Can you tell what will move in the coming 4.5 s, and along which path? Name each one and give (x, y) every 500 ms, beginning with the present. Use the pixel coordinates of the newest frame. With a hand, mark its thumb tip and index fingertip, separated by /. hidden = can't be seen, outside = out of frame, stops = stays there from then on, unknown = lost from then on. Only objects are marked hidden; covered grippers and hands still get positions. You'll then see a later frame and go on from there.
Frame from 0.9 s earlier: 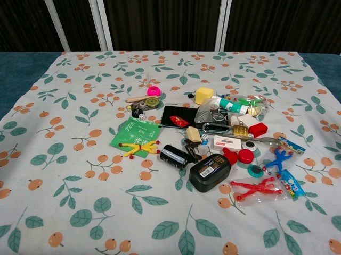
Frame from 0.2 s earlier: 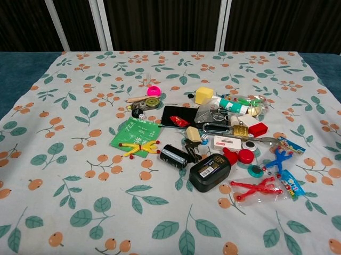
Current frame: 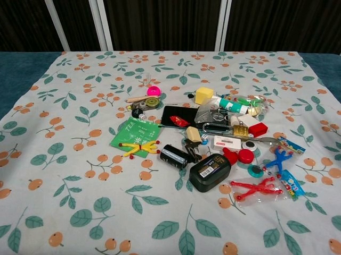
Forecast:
black bottle with red cap: (213, 171) (213, 171) (213, 171) (213, 171) (213, 171) (213, 171) (213, 171) (212, 173) (209, 149) (237, 49)
five-fingered robot hand: outside (340, 134)/(308, 81) (276, 156)/(237, 106) (251, 172)/(222, 133) (247, 191)/(211, 152) (234, 188)/(203, 156) (221, 182)/(198, 161) (220, 183)/(201, 164) (217, 157)/(202, 138) (246, 53)/(230, 27)

